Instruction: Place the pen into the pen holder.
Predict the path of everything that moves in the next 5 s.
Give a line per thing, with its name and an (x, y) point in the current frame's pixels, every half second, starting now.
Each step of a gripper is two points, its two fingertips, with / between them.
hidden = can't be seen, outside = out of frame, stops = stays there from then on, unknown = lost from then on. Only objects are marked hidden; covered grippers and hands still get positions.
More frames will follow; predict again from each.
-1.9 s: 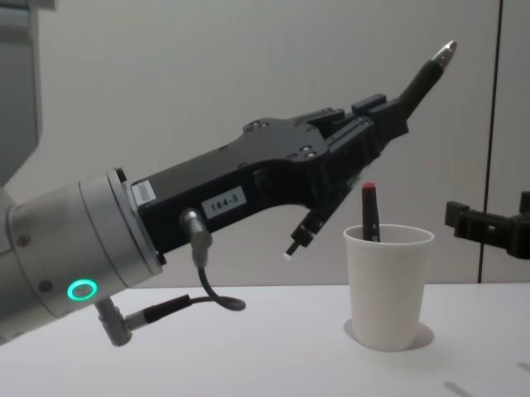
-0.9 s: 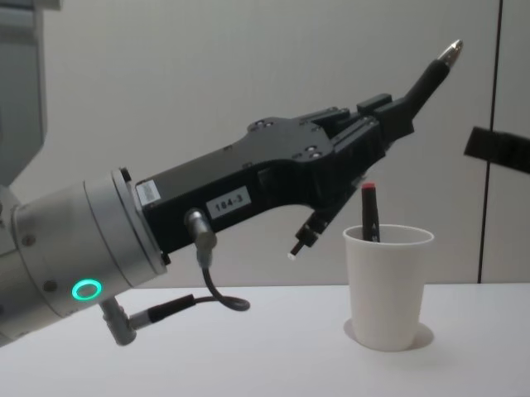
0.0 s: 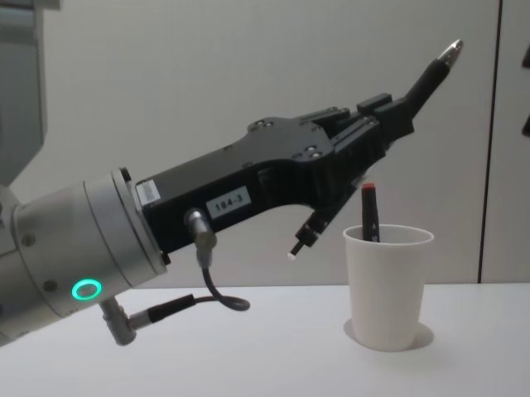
right gripper: (526, 56)/(526, 125) (496, 47)/(501, 118) (466, 39)/(476, 111) (436, 30)/(450, 104) (418, 39)/(438, 109) (401, 49)/(425, 114) (383, 58)/(412, 119) (381, 54)/(409, 116) (384, 63)/(403, 105) (392, 74)/(401, 96) (396, 79)/(402, 94)

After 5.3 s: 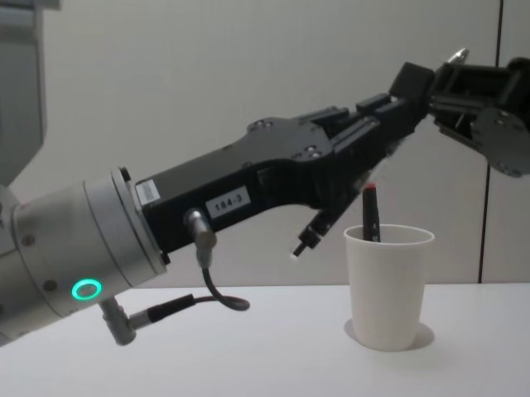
black pen with silver tip: (382, 153) (380, 153) (387, 148) (418, 138) (464, 126) (485, 107) (474, 97) (454, 110) (428, 147) (415, 183) (409, 218)
left gripper: (388, 105)/(408, 114) (379, 103)/(435, 119) (368, 103)/(446, 125) stops
right gripper: (397, 81)/(402, 96) (397, 80)/(402, 96) (403, 76)/(408, 92) (434, 69)/(439, 85) (478, 62)/(484, 77) (491, 50)/(502, 60) (471, 46)/(487, 51) (445, 67)/(461, 70) (419, 107)/(436, 109) (398, 128)/(424, 129) (379, 138)/(420, 138)

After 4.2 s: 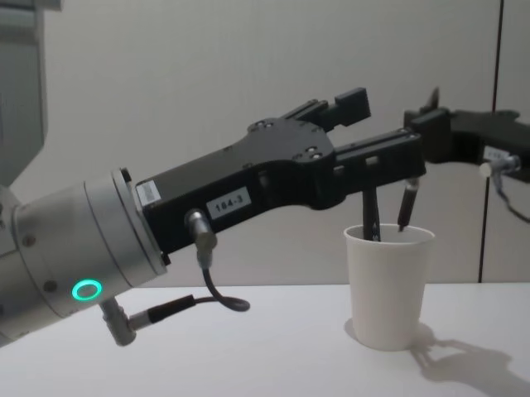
black pen with silver tip: (418, 161) (412, 197) (407, 232) (401, 268) stops
black marker with red end: (373, 259) (379, 259) (385, 260) (391, 261) stops
left gripper: (364, 103)/(448, 127) (364, 103)/(448, 127) (364, 103)/(448, 127) (364, 103)/(448, 127) (361, 106)/(445, 129) (341, 124)/(422, 146) (306, 143)/(386, 165) (269, 159)/(346, 182) (234, 172)/(311, 196) (213, 174)/(290, 198) (192, 176)/(270, 201)
right gripper: (409, 122)/(426, 124) (390, 132)/(422, 133) (372, 142)/(418, 141) (353, 151)/(414, 150) (369, 140)/(437, 136) (399, 167)/(471, 159) (426, 193)/(498, 182) (443, 207)/(516, 196) (456, 219)/(528, 208) stops

